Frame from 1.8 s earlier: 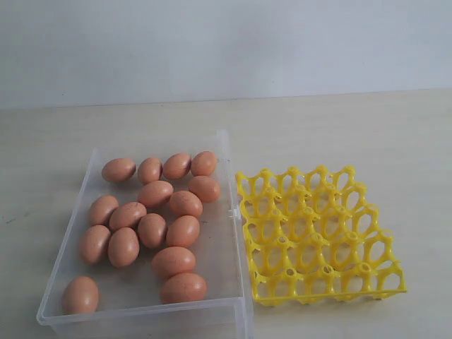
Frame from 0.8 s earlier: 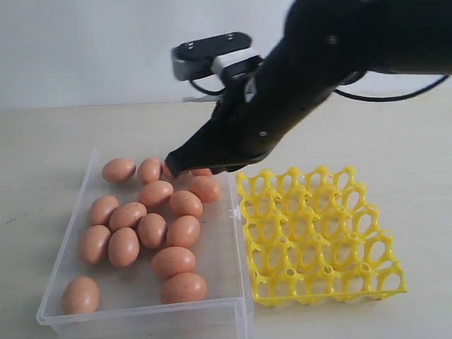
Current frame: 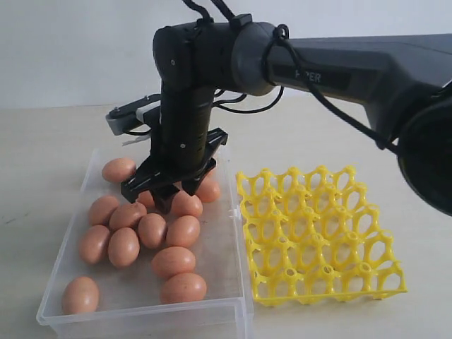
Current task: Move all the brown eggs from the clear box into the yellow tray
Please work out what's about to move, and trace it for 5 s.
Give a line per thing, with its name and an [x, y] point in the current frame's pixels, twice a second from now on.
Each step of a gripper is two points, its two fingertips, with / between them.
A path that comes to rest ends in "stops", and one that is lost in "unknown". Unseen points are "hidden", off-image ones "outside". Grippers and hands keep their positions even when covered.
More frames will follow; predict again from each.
brown egg: [186, 204] [184, 206] [183, 208] hidden [257, 121] [257, 152] [254, 163] [255, 169] [254, 179] stops
brown egg: [204, 189] [205, 189] [206, 188] [192, 189] [174, 191] [172, 190] [172, 190] [172, 190] [172, 190] hidden hidden
brown egg: [155, 194] [155, 193] [153, 192] [150, 190] [147, 189] stops
robot's right gripper: [160, 210]/[188, 192] [170, 212]/[194, 192] [172, 220]/[193, 201] [173, 114]/[202, 99] [242, 136]/[270, 123] [243, 176]/[268, 163] [236, 175]/[261, 162] [238, 184]/[261, 170] [235, 183]/[268, 165] [247, 127]/[268, 117] [154, 228]/[177, 204]

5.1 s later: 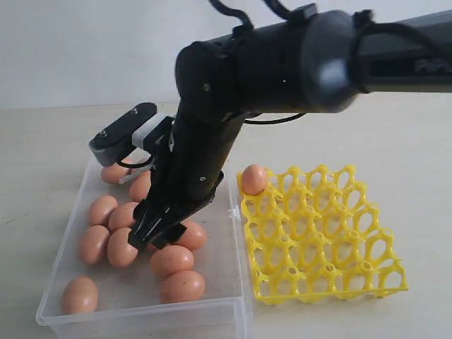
brown egg: [187, 236] [187, 237] [176, 178] [210, 140] [278, 145] [285, 164] [284, 172] [284, 178] stops
brown egg: [172, 261] [172, 264] [163, 261] [158, 259] stops
robot's right gripper: [155, 243]/[186, 205] [172, 244]/[193, 208] [174, 239]/[191, 212] [198, 144]/[225, 126] [276, 147]/[305, 137] [269, 174]/[295, 163] [264, 171]/[290, 161] [272, 151]/[302, 136] [196, 166]/[204, 160] [130, 216]/[162, 195] [135, 234]/[167, 213]

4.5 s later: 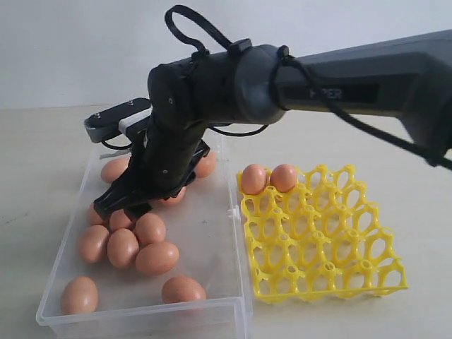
brown egg: [150, 230] hidden hidden [315, 128] [314, 141] [312, 164] [310, 173] stops
brown egg: [157, 258] [156, 256] [156, 253] [153, 250] [152, 248] [152, 248] [152, 248] [152, 248] [152, 248] [153, 234] [154, 210]
brown egg: [123, 248] [122, 249] [121, 250] [120, 252] [119, 252] [119, 252] [119, 252] [119, 252] [119, 252] [119, 254] [117, 258]
robot's right gripper: [130, 216]/[162, 195] [135, 234]/[167, 213] [138, 234]/[165, 216] [253, 126]/[282, 113] [313, 155]/[342, 146] [299, 172]/[325, 164] [315, 113]/[347, 102] [207, 153]/[213, 151] [140, 220]/[180, 213] [134, 247]/[175, 241] [136, 239]/[169, 231]

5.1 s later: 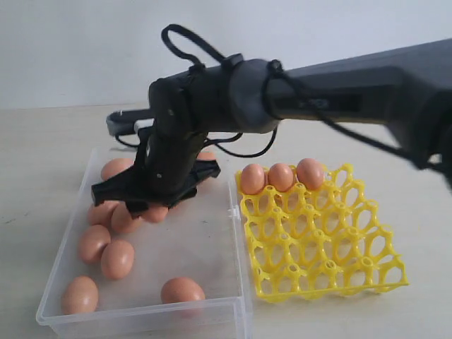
brown egg: [310, 174] [310, 174] [310, 174] [309, 173] [304, 170] stops
brown egg: [154, 206] [261, 134] [341, 138] [340, 159] [332, 161] [328, 162] stops
brown egg: hidden [172, 190] [172, 190] [172, 190] [172, 190] [172, 190] [172, 190] [172, 190] [172, 191] [165, 173] [160, 123]
brown egg: hidden [145, 189] [145, 189] [145, 189] [145, 189] [145, 189] [145, 189] [145, 189] [142, 189] [134, 189] [130, 192]
robot's right gripper: [134, 212]/[167, 203] [242, 141]/[272, 131] [330, 142]/[361, 136] [324, 168]/[352, 163] [320, 164]/[347, 158] [318, 157]/[357, 147] [284, 76]/[284, 76] [137, 182]/[181, 181] [156, 179]/[193, 187] [155, 190]/[184, 197] [130, 127]/[163, 118]

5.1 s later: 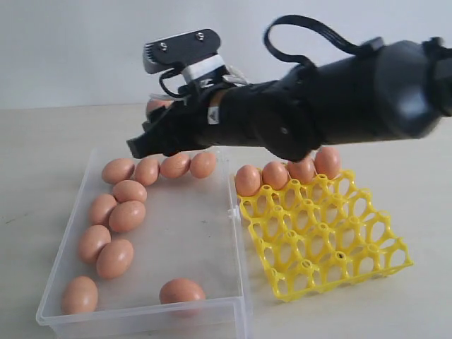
brown egg: [160, 112] [258, 136] [259, 163] [255, 175] [256, 194] [257, 201] stops
brown egg: [182, 295] [182, 295] [182, 295] [182, 295] [182, 295] [182, 295] [178, 296] [175, 293] [186, 285] [191, 286] [181, 240]
robot's right gripper: [145, 132]/[176, 118] [240, 155]/[270, 141] [242, 192]/[269, 178] [240, 192]/[266, 177] [238, 181]/[276, 160] [208, 176]/[214, 172] [183, 296]/[203, 254] [157, 298]/[179, 255] [169, 302]/[197, 261] [170, 307]/[199, 279] [159, 217]/[189, 197]

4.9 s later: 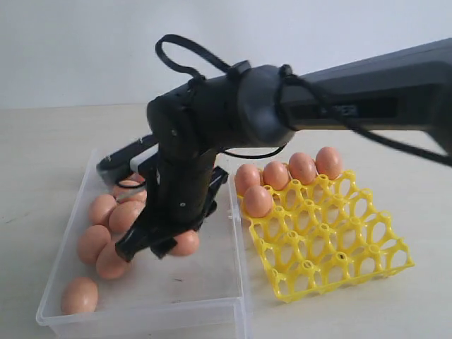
brown egg: [181, 240] hidden hidden hidden [282, 172] [287, 189] [288, 194] stops
brown egg: [127, 215] [127, 215] [127, 215] [127, 215] [127, 215] [127, 215] [127, 215] [127, 215] [127, 215] [126, 219] [132, 207]
robot's right gripper: [159, 255]/[188, 231] [239, 148]/[269, 142] [256, 170]/[283, 168] [260, 178]/[288, 175] [266, 171]/[294, 166] [264, 171]/[296, 166] [236, 159]/[268, 151] [106, 220]/[143, 223] [119, 200]/[149, 216] [119, 203]/[147, 220] [116, 204]/[146, 215]

